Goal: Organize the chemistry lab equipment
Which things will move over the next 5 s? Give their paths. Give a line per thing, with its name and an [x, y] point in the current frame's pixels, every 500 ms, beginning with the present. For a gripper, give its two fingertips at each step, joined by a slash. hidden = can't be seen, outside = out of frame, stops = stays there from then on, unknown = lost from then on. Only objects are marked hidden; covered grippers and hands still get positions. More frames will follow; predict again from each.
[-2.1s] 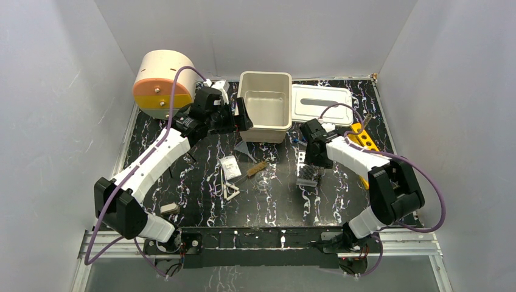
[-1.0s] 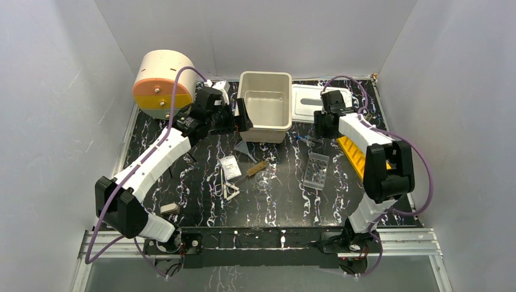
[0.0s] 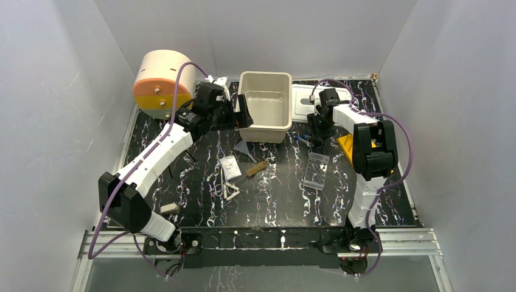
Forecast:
blue-capped test tube: [314, 140] [314, 140] [314, 140] [314, 140] [314, 139] [315, 130] [309, 119] [305, 119] stops
robot's left gripper: [229, 124]/[252, 121] [229, 123]/[252, 120] [229, 123]/[252, 120] [229, 123]/[252, 120] [230, 124]/[253, 121] [242, 122]/[262, 119] [284, 132]/[299, 129] [299, 126]/[305, 123] [301, 126]/[306, 125] [302, 128]/[304, 127] [300, 131]/[301, 131]
robot's right gripper: [313, 141]/[322, 139] [307, 138]/[319, 135] [310, 134]/[314, 133] [309, 135]/[314, 133] [312, 136]/[313, 135] [313, 120]/[315, 120] [307, 118]/[308, 118] [303, 117]/[304, 118] [302, 116]/[303, 117] [301, 116]/[302, 117] [297, 113]/[305, 121]

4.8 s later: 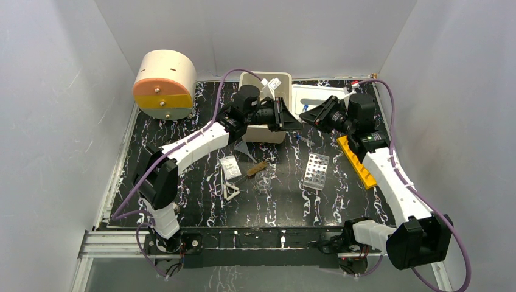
blue-capped test tube: [302, 117] [300, 125] [296, 128] [292, 128] [293, 128] [305, 132] [327, 153] [326, 156] [325, 158] [326, 160] [333, 151]
clear test tube rack: [315, 171] [315, 171] [315, 171] [315, 171] [315, 171] [315, 171] [315, 171] [315, 171] [316, 171] [318, 171] [325, 162]
robot's left gripper: [302, 128]/[303, 127] [296, 136]/[298, 136] [286, 137]/[287, 137] [286, 139]/[287, 140] [284, 139]/[285, 139] [265, 126]/[281, 133] [253, 127]/[273, 132] [249, 125]/[270, 129] stops
robot's right gripper: [300, 115]/[302, 117] [297, 109]/[307, 116] [295, 118]/[302, 124] [291, 122]/[296, 127] [291, 122]/[293, 124] [316, 125]/[318, 126] [327, 149]/[330, 149] [330, 144]/[333, 145] [329, 148]/[332, 149] [333, 151]/[336, 151] [339, 141]/[341, 142]

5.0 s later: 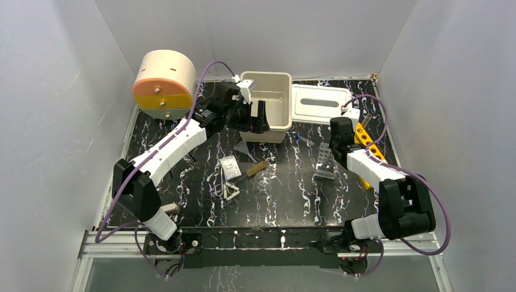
blue-capped test tube: [305, 140] [305, 140] [305, 140] [305, 140] [305, 140] [305, 140] [305, 139] [306, 139] [308, 138] [309, 138] [311, 130]
robot's left gripper: [248, 125]/[269, 128] [247, 125]/[269, 128] [246, 124]/[268, 127] [240, 123]/[261, 122] [236, 122]/[258, 119] stops
robot's right gripper: [339, 141]/[342, 142] [338, 142]/[343, 143] [333, 134]/[349, 138] [309, 122]/[320, 120] [298, 142]/[308, 140] [299, 136]/[310, 133] [302, 130]/[316, 124] [305, 129]/[319, 122] [302, 132]/[312, 127] [307, 133]/[310, 131] [308, 132]/[310, 131]

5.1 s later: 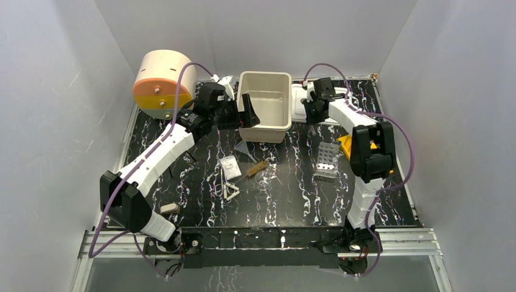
blue-capped test tube: [311, 127] [309, 106] [303, 103] [300, 102] [298, 109] [295, 123] [293, 128] [303, 131] [336, 141] [337, 146] [339, 151]
robot's left gripper: [238, 123]/[259, 121] [267, 121]/[285, 118] [296, 119]/[305, 117] [301, 115]/[303, 114] [297, 123]/[299, 123] [290, 138]/[292, 139] [289, 142]/[291, 143] [281, 136]/[293, 146] [273, 137]/[288, 146] [271, 136]/[286, 144] [267, 135]/[282, 140]
robot's right gripper: [309, 123]/[310, 123] [310, 97]/[312, 98] [302, 99]/[303, 100] [299, 99]/[300, 100] [295, 101]/[304, 107] [296, 116]/[301, 119] [294, 123]/[296, 125] [305, 123]/[306, 124] [342, 142]/[344, 143] stops

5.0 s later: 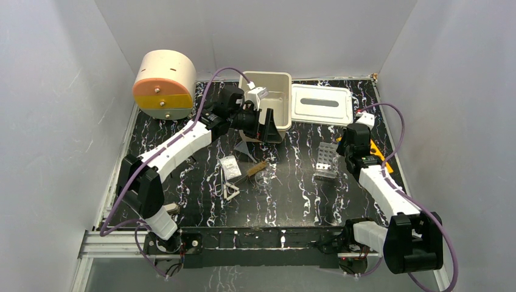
black wire tripod stand: [178, 156] [178, 156] [178, 156] [178, 156] [178, 156] [178, 156] [178, 156] [178, 156] [172, 149] [166, 141] [197, 129]
robot's left gripper: [267, 134]/[282, 139] [266, 134]/[280, 138] [265, 135]/[279, 139] [264, 135]/[279, 138] [255, 132]/[273, 135] [221, 132]/[244, 128] [193, 143]/[215, 135] [169, 143]/[181, 138] [177, 142]/[178, 142] [167, 131]/[168, 130] [210, 125]/[211, 125]
robot's right gripper: [343, 143]/[346, 144] [342, 143]/[344, 144] [338, 145]/[344, 147] [336, 141]/[343, 143] [337, 128]/[351, 132] [313, 123]/[327, 124] [276, 141]/[289, 139] [267, 147]/[280, 144] [266, 145]/[279, 143] [267, 137]/[280, 134] [273, 101]/[288, 101]

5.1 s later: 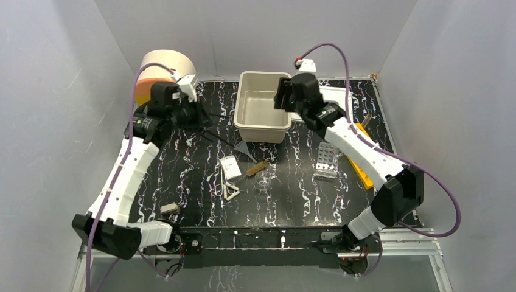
black wire tripod stand: [208, 126] [237, 79] [251, 95] [257, 98] stops
robot's left gripper: [212, 123]/[214, 123] [241, 74]/[243, 74] [254, 91]/[255, 91] [259, 98]/[260, 98] [254, 92]/[266, 94] [238, 84]/[261, 85] [205, 131]/[225, 127] [205, 156]/[219, 151] stops
robot's right gripper: [275, 98]/[290, 99] [306, 92]/[320, 96] [311, 97]/[324, 101] [309, 99]/[323, 104] [308, 101]/[322, 105] [292, 98]/[305, 98] [259, 109]/[271, 106] [252, 150]/[265, 143] [251, 185]/[268, 171] [256, 185]/[272, 174] [258, 179]/[264, 175]

